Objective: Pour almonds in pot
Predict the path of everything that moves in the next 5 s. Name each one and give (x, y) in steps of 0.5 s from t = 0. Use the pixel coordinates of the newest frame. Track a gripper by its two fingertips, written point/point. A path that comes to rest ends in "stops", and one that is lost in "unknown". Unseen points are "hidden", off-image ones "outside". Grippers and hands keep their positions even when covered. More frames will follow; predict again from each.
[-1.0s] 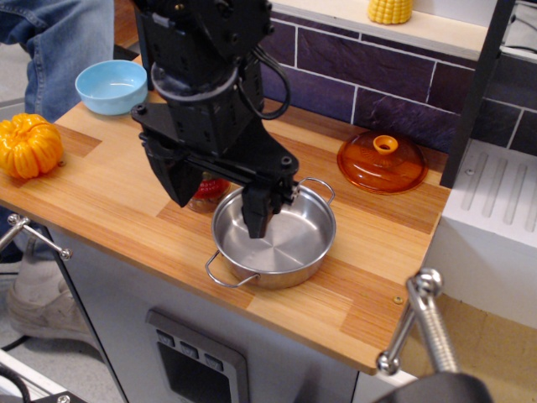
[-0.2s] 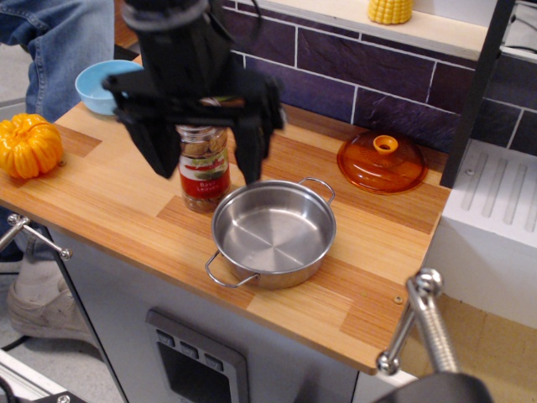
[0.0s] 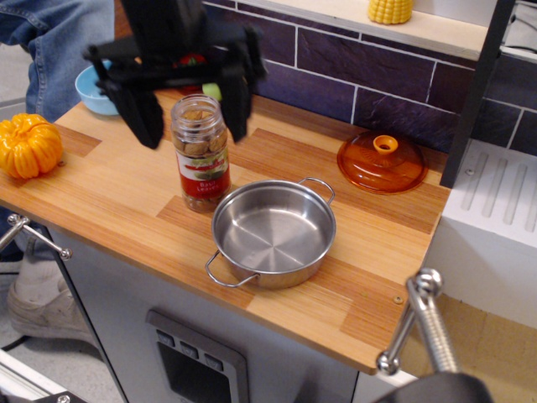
clear jar with red label: (202, 155) (202, 155) (202, 155) (202, 155) (202, 156) (201, 157) (199, 162) (205, 154) (238, 126) (275, 137) (285, 128)
almonds: (203, 165) (203, 165) (203, 165) (203, 165) (203, 166) (202, 167) (200, 171) (206, 161) (238, 128) (274, 142) (283, 140)
black robot gripper: (152, 147)/(238, 140) (133, 82)/(210, 59) (131, 76)/(202, 57) (127, 103)/(196, 91) (148, 118)/(213, 105) (164, 149)/(229, 136) (165, 163)/(230, 150) (172, 159)/(238, 147) (202, 140)/(274, 128) (237, 158)/(310, 156) (248, 148)/(318, 151)

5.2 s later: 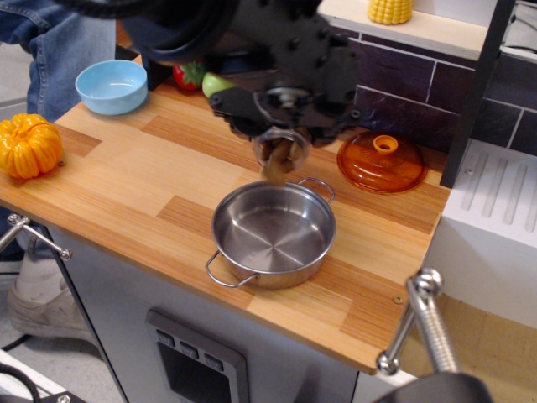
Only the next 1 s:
clear jar with red label: (287, 123) (297, 106) (315, 102)
almonds: (284, 137) (293, 124) (279, 250)
black robot gripper: (250, 141)/(319, 145) (261, 118)/(326, 130) (279, 113)/(340, 128)

